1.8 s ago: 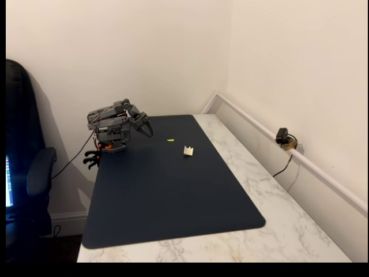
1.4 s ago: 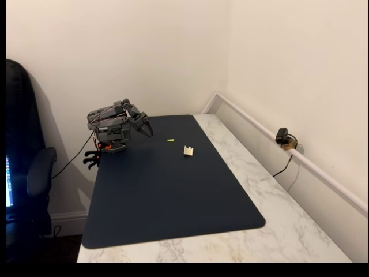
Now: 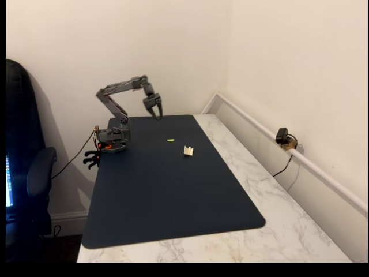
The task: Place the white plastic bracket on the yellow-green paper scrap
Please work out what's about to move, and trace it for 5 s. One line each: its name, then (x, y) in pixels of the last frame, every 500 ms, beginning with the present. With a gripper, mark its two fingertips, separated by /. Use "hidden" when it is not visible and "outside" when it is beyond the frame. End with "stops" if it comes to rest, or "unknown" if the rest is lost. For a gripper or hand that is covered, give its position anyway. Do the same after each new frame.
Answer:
white plastic bracket: (189, 151) (189, 151) (189, 151) (189, 151) (189, 151) (190, 152) (190, 152) (190, 152) (189, 150) (185, 146) (177, 136)
robot gripper: (158, 121)/(161, 119) (172, 121)/(175, 119) (178, 134)/(187, 132) (183, 146)/(197, 143) (183, 145)/(198, 142) (182, 141)/(198, 138) (179, 148)/(195, 145) (181, 151)/(196, 149) (183, 151)/(193, 150) (183, 147)/(188, 147) (175, 137)/(179, 136)

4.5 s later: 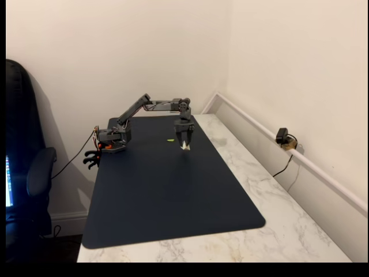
white plastic bracket: (185, 146) (176, 135) (174, 134) (172, 135) (174, 138) stops
robot gripper: (183, 147)/(187, 147) (174, 137)/(179, 135) (172, 136)/(176, 134) (171, 137)/(175, 134) (170, 138)/(178, 134) (171, 125)/(176, 121) (164, 125)/(168, 121) (155, 130)/(160, 126) (153, 132)/(157, 129) (151, 135)/(155, 133) (151, 135)/(154, 133)

